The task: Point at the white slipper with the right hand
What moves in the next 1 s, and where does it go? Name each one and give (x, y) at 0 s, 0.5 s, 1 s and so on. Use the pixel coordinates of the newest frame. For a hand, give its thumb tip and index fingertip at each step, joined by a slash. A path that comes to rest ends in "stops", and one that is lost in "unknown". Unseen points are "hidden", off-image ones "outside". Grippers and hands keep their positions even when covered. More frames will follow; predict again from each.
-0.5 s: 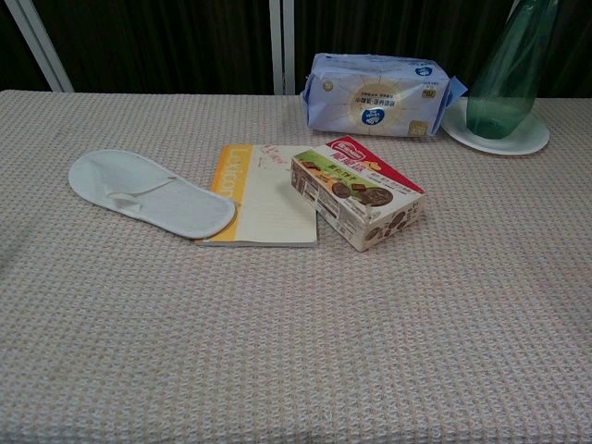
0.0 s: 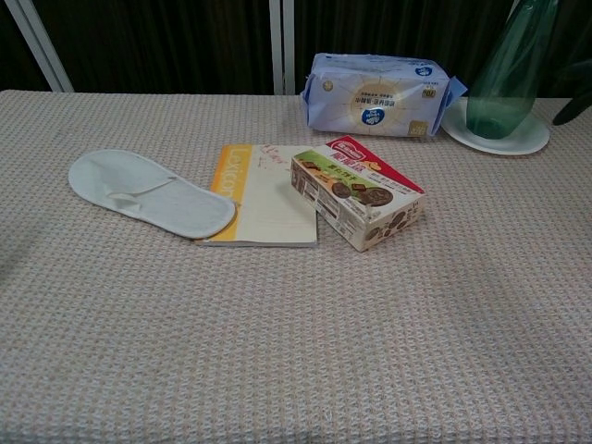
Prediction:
right robot hand: (590, 171)/(554, 123) (308, 228)/(206, 161) (254, 225)/(133, 164)

